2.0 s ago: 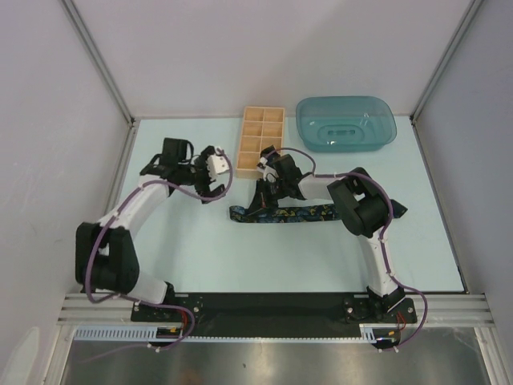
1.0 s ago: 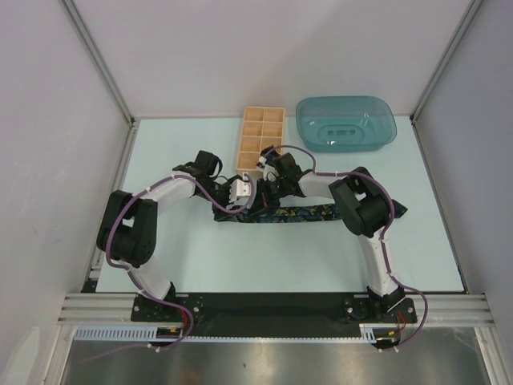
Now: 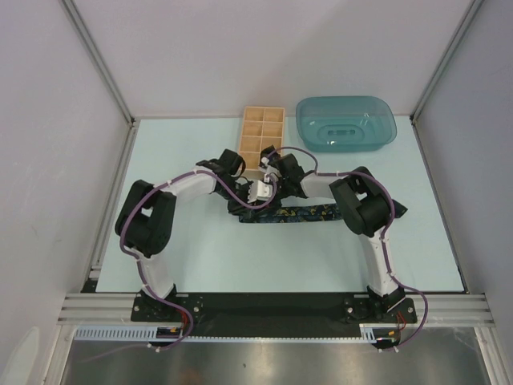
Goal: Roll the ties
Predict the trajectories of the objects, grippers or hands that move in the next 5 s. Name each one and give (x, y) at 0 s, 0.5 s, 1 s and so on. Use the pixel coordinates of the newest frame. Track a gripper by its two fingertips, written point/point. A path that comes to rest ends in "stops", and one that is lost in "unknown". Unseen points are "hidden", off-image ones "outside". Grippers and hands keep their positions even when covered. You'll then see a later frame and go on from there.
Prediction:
robot's left gripper: (251, 211)/(250, 217) (249, 214)/(249, 219) (249, 214)/(249, 219) (248, 209)/(247, 224) (250, 204)/(249, 223) (253, 205)/(251, 224) (254, 212)/(253, 220) (254, 214)/(253, 219) (249, 205)/(247, 222) (249, 201)/(248, 219) (255, 208)/(255, 215)
robot's right gripper: (252, 214)/(252, 214) (259, 213)/(262, 214) (254, 212)/(258, 214) (256, 214)/(256, 214) (258, 215)/(258, 215) (260, 215)/(260, 215) (260, 215)/(260, 215) (258, 212)/(261, 214) (261, 213)/(261, 213) stops

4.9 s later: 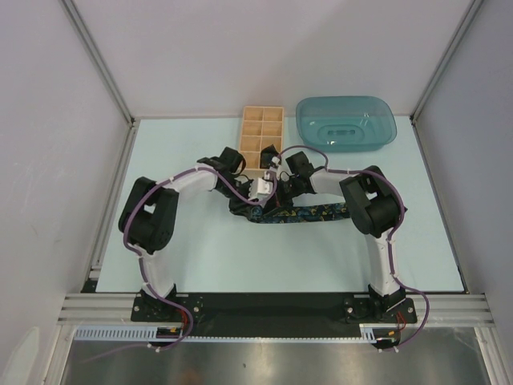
robot's left gripper: (253, 209)/(252, 217) (265, 209)/(265, 216) (261, 214)/(261, 220) (262, 214)/(261, 220) (259, 207)/(258, 224) (260, 203)/(259, 223) (269, 205)/(267, 224) (263, 215)/(262, 221) (253, 207)/(251, 224) (263, 203)/(262, 221) (270, 208)/(269, 218)
robot's right gripper: (263, 214)/(263, 214) (263, 215)/(263, 215) (268, 214)/(270, 215) (268, 210)/(273, 213) (274, 214)/(274, 214) (276, 215)/(276, 215) (276, 215)/(276, 215) (272, 217)/(272, 217) stops

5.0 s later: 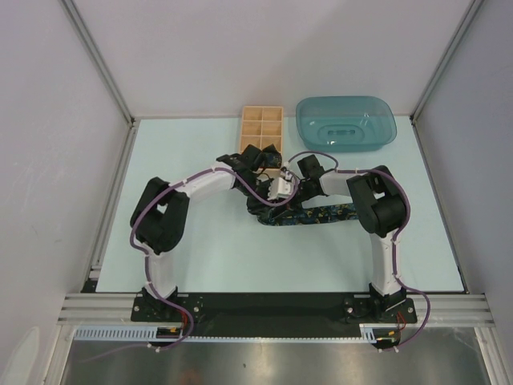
robot's left gripper: (270, 208)/(269, 218) (273, 211)/(273, 219) (273, 214)/(272, 221) (272, 214)/(271, 222) (271, 211)/(270, 226) (265, 196)/(265, 217) (276, 204)/(274, 223) (281, 212)/(280, 222) (283, 214)/(283, 223) stops
robot's right gripper: (272, 219)/(272, 219) (272, 218)/(273, 219) (275, 214)/(278, 216) (271, 214)/(275, 217) (274, 216)/(274, 216) (281, 218)/(281, 218) (283, 218)/(283, 218) (282, 218)/(282, 218) (283, 219)/(283, 219) (293, 220)/(295, 221) (288, 211)/(292, 216)

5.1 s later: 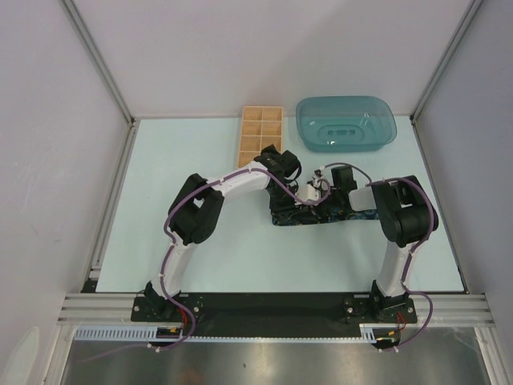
robot's left gripper: (285, 216)/(285, 223) (284, 215)/(284, 224) (271, 204)/(274, 222) (281, 200)/(284, 221) (290, 210)/(292, 228) (289, 215)/(290, 224) (274, 219)/(274, 228) (274, 219)/(274, 228) (274, 219)/(274, 228) (265, 204)/(270, 224) (284, 201)/(288, 223)
robot's right gripper: (287, 211)/(291, 216) (287, 215)/(287, 215) (293, 215)/(293, 215) (297, 216)/(297, 216) (297, 216)/(297, 216) (292, 218)/(292, 218) (286, 218)/(288, 220) (280, 214)/(284, 218) (280, 217)/(280, 217) (291, 219)/(291, 219) (296, 220)/(296, 220)

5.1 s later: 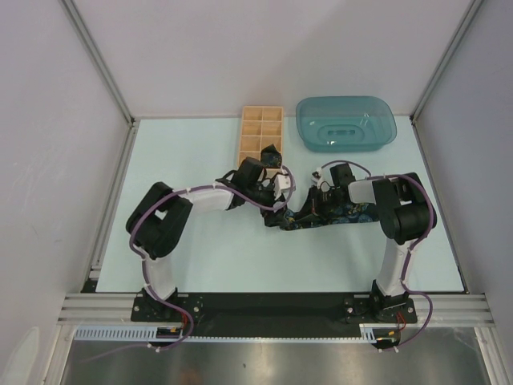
dark blue floral tie: (337, 216) (337, 216) (335, 216) (330, 217) (332, 217) (334, 217) (333, 218) (329, 222) stops
robot's left gripper: (286, 202)/(289, 224) (293, 214)/(296, 227) (290, 217)/(291, 225) (289, 217)/(290, 225) (282, 212)/(284, 231) (287, 207)/(290, 229) (301, 214)/(303, 230) (292, 219)/(292, 228) (290, 220)/(290, 229) (289, 219)/(290, 229) (284, 213)/(288, 235)
robot's right gripper: (296, 220)/(296, 220) (296, 220)/(296, 220) (298, 213)/(301, 216) (287, 216)/(291, 219) (296, 218)/(296, 218) (307, 220)/(307, 220) (304, 220)/(304, 220) (299, 219)/(302, 222) (296, 215)/(301, 219) (296, 220)/(296, 220) (308, 226)/(308, 226)

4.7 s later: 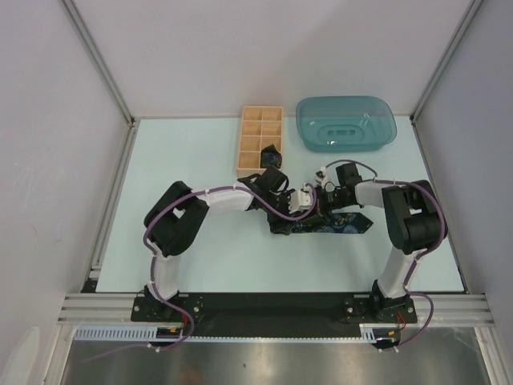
robot's left gripper: (287, 216)/(289, 233) (288, 210)/(292, 232) (297, 217)/(297, 235) (294, 221)/(295, 230) (294, 220)/(294, 229) (294, 220)/(294, 229) (288, 213)/(290, 236) (296, 211)/(299, 234) (302, 220)/(303, 232) (298, 220)/(298, 231) (296, 220)/(297, 231)
robot's right gripper: (298, 221)/(298, 221) (308, 226)/(308, 226) (300, 225)/(300, 225) (295, 226)/(295, 226) (295, 216)/(299, 219) (296, 218)/(296, 218) (308, 219)/(308, 219) (310, 223)/(310, 223) (302, 224)/(302, 224) (304, 213)/(309, 216) (298, 220)/(300, 222)

